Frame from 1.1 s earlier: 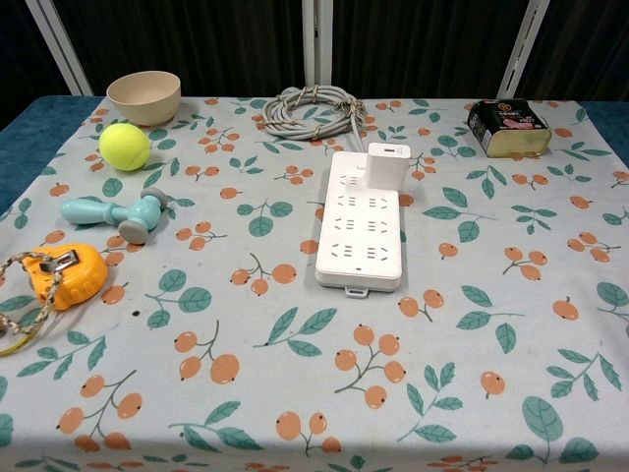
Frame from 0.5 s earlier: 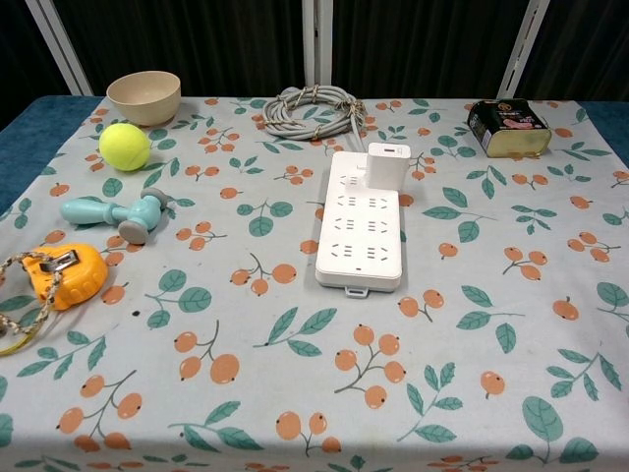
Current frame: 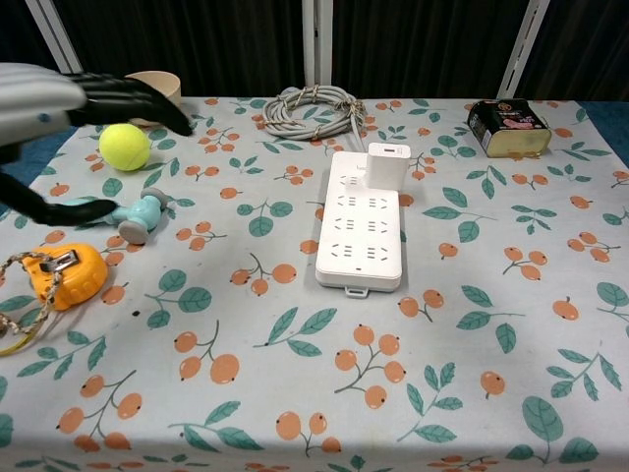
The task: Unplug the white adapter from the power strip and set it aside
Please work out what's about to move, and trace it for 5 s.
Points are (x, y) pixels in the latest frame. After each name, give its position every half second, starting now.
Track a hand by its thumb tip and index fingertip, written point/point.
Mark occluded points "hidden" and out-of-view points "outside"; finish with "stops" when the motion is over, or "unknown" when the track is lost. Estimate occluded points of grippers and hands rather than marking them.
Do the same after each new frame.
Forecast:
white power adapter: (387, 166) (387, 166) (387, 166) (387, 166) (387, 166) (387, 166) (385, 167) (392, 168) (409, 146) (457, 143) (456, 199)
left robot hand: (116, 206)/(190, 133) (268, 257)/(340, 203) (296, 284)/(360, 237) (305, 292)/(368, 244) (307, 295)/(369, 247) (307, 296)/(365, 250) (310, 298)/(366, 251) (313, 299)/(369, 251) (311, 299)/(367, 252) (289, 270)/(344, 216) (218, 191)/(263, 124)
right robot hand: outside (505, 111)/(484, 38) (414, 153)/(390, 104) (390, 177)/(368, 134) (388, 182)/(360, 147) (382, 177)/(364, 162) (378, 173)/(362, 160) (384, 170)/(369, 158) (406, 142)/(391, 129) (455, 136)/(439, 125) (467, 177)/(446, 161)

